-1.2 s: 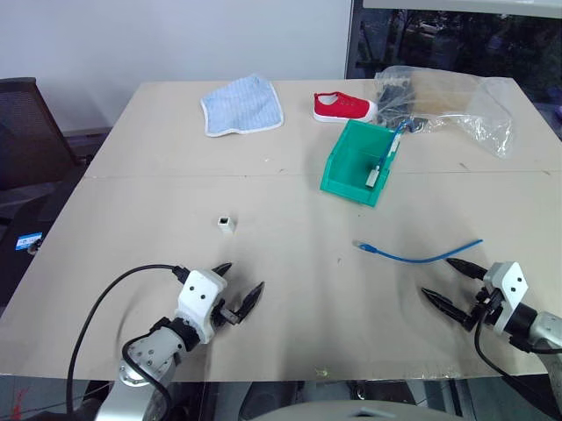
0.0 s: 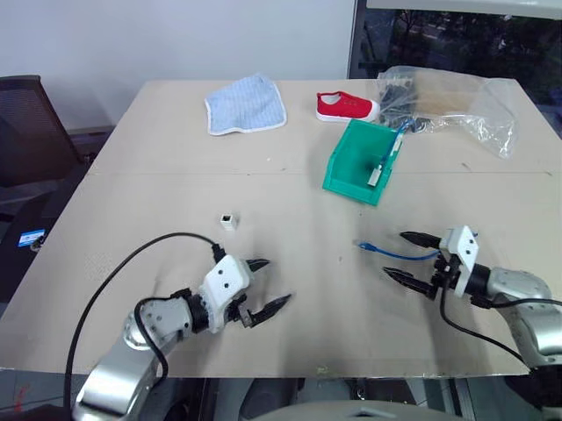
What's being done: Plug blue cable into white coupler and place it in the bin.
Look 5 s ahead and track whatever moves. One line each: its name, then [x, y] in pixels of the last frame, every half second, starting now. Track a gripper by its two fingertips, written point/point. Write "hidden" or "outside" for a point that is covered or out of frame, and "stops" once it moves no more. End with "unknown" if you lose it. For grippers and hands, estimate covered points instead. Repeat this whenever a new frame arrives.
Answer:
blue network cable: [417, 257] [400, 254] [380, 252] [369, 249] [369, 248] [382, 229] [394, 210] [406, 210] [405, 209] [416, 204] [416, 201]
left gripper: [270, 261]/[292, 295] [279, 248]/[294, 285] [279, 246]/[290, 284] [293, 244]/[299, 282] [322, 246]/[323, 273] [337, 238]/[339, 253] [352, 230]/[355, 232] [355, 231]/[357, 234] [338, 220]/[346, 230] [253, 199]/[288, 218] [201, 219]/[237, 222]
right gripper: [400, 234]/[382, 268] [365, 236]/[355, 265] [337, 243]/[333, 265] [341, 246]/[336, 272] [386, 241]/[371, 282] [375, 235]/[362, 266] [364, 229]/[352, 251] [357, 222]/[354, 227] [359, 220]/[356, 224] [372, 215]/[368, 219] [365, 216]/[361, 221]

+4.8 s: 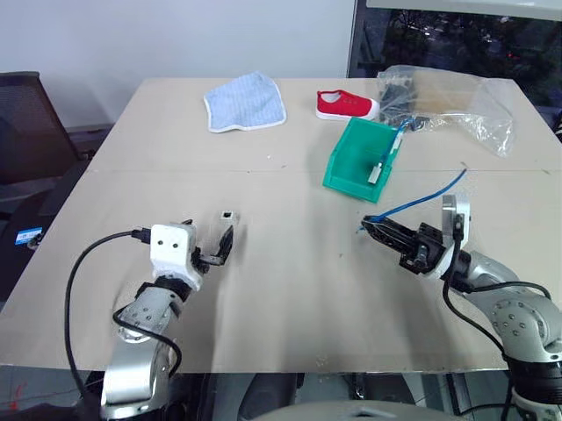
blue network cable: [414, 202] [418, 200] [414, 191] [395, 193] [392, 200] [390, 200] [385, 196] [375, 193] [369, 191] [395, 133] [356, 122]
white coupler: [229, 218] [227, 219] [297, 225] [333, 244] [342, 249] [341, 250] [340, 250] [335, 250] [326, 246] [350, 188] [338, 173]
left gripper: [191, 220]/[232, 225] [216, 218]/[246, 218] [295, 220]/[309, 227] [339, 241]/[344, 255] [348, 246]/[351, 261] [347, 247]/[351, 261] [346, 248]/[350, 262] [342, 248]/[346, 262] [349, 249]/[346, 268] [315, 186]/[332, 219] [298, 158]/[327, 182]
right gripper: [364, 217]/[361, 222] [366, 214]/[362, 219] [361, 210]/[357, 216] [345, 228]/[343, 236] [343, 239]/[341, 247] [342, 241]/[340, 249] [340, 239]/[338, 248] [336, 239]/[335, 248] [330, 225]/[328, 232] [355, 169]/[352, 175] [348, 131]/[343, 136]

